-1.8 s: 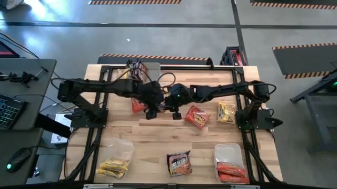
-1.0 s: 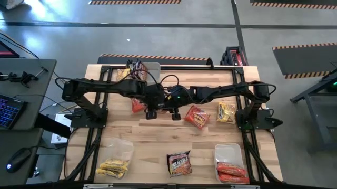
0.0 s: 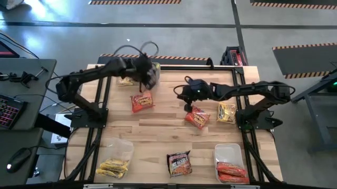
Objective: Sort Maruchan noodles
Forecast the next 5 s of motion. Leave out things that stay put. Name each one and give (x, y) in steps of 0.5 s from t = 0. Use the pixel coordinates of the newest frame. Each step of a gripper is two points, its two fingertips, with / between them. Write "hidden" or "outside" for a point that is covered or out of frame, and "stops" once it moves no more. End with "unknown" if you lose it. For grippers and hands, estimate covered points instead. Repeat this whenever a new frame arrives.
black noodle packet: (149, 79) (142, 71) (144, 70) stops
robot's left gripper: (148, 77)/(150, 79) (146, 61)/(148, 62) (145, 65)/(148, 66) (144, 67)/(147, 68) (144, 66)/(147, 67) (144, 67)/(147, 68) (141, 65)/(146, 67) (140, 63)/(145, 66) (146, 68)/(149, 70) (154, 87)/(155, 89) (144, 95)/(145, 97)
robot's right gripper: (177, 98)/(177, 97) (182, 93)/(182, 93) (182, 94)/(182, 94) (182, 94)/(182, 94) (182, 94)/(182, 94) (182, 94)/(182, 94) (182, 94)/(182, 94) (182, 94)/(182, 94) (181, 92)/(181, 92) (174, 92)/(174, 92) (173, 93)/(173, 93)

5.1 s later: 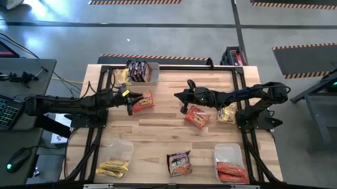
robot's right gripper: (174, 94)/(174, 94) (195, 106)/(196, 104) (199, 116)/(201, 109) (195, 125)/(197, 117) (191, 126)/(194, 119) (192, 126)/(195, 121) (194, 125)/(196, 120) (195, 123)/(195, 123) (187, 123)/(187, 123) (194, 130)/(197, 127) (195, 131)/(199, 127)

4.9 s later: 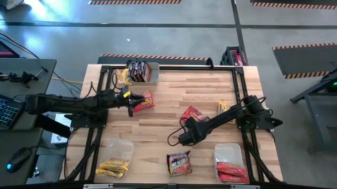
red Maruchan noodle packet: (193, 117) (189, 119) (186, 119) (185, 120) (186, 121) (188, 123) (190, 124) (191, 124) (191, 125) stops
robot's left gripper: (145, 98)/(145, 100) (154, 105)/(154, 107) (169, 121)/(169, 127) (174, 121)/(174, 126) (173, 127)/(173, 127) (178, 122)/(178, 122) (180, 121)/(180, 121) stops
robot's right gripper: (195, 131)/(200, 126) (196, 128)/(196, 128) (192, 128)/(192, 128) (191, 127)/(191, 127) (191, 125)/(191, 125) (193, 132)/(196, 125) (191, 133)/(197, 124) (190, 134)/(197, 126) (191, 134)/(198, 126) (185, 132)/(191, 125) (186, 133)/(191, 128)

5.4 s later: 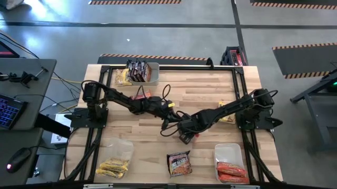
red Maruchan noodle packet: (191, 129) (207, 145) (222, 162) (229, 171) (230, 172) (231, 171) (230, 165) (230, 159) stops
robot's left gripper: (181, 120)/(181, 121) (172, 110)/(171, 114) (165, 102)/(165, 106) stops
robot's right gripper: (187, 133)/(189, 130) (193, 135)/(194, 132) (224, 158)/(225, 154) (230, 164)/(230, 160) (232, 165)/(232, 161) (235, 167)/(235, 160) (235, 163)/(235, 158) (230, 147)/(230, 147) (233, 152)/(235, 145) (227, 154)/(230, 147) (227, 155)/(229, 150)

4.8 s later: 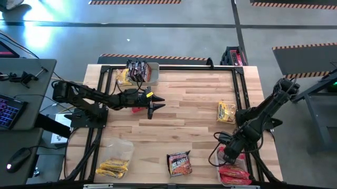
red Maruchan noodle packet: (231, 156) (231, 157) (231, 160) (234, 165) stops
robot's right gripper: (227, 155)/(229, 149) (229, 154)/(229, 153) (229, 157)/(229, 157) (236, 162)/(236, 162) (236, 161)/(236, 161) (233, 165)/(235, 157) (234, 164)/(237, 157) (234, 164)/(236, 160) (240, 163)/(240, 161) (240, 165)/(240, 162) (239, 167)/(238, 161)

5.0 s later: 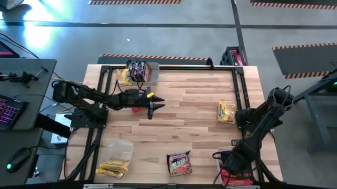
robot's left gripper: (165, 101)/(165, 105) (165, 101)/(165, 105) (164, 101)/(165, 106) (164, 101)/(165, 106) (164, 101)/(165, 106) (164, 101)/(165, 105) (157, 100)/(158, 102) (137, 101)/(138, 101) (148, 105)/(148, 105) stops
robot's right gripper: (239, 167)/(238, 161) (239, 170)/(238, 161) (229, 150)/(229, 150) (224, 160)/(224, 159) (224, 160)/(224, 160) (214, 147)/(214, 147) (192, 117)/(192, 117) (192, 101)/(192, 101) (209, 114)/(210, 110) (217, 123)/(220, 117) (219, 117)/(220, 116)

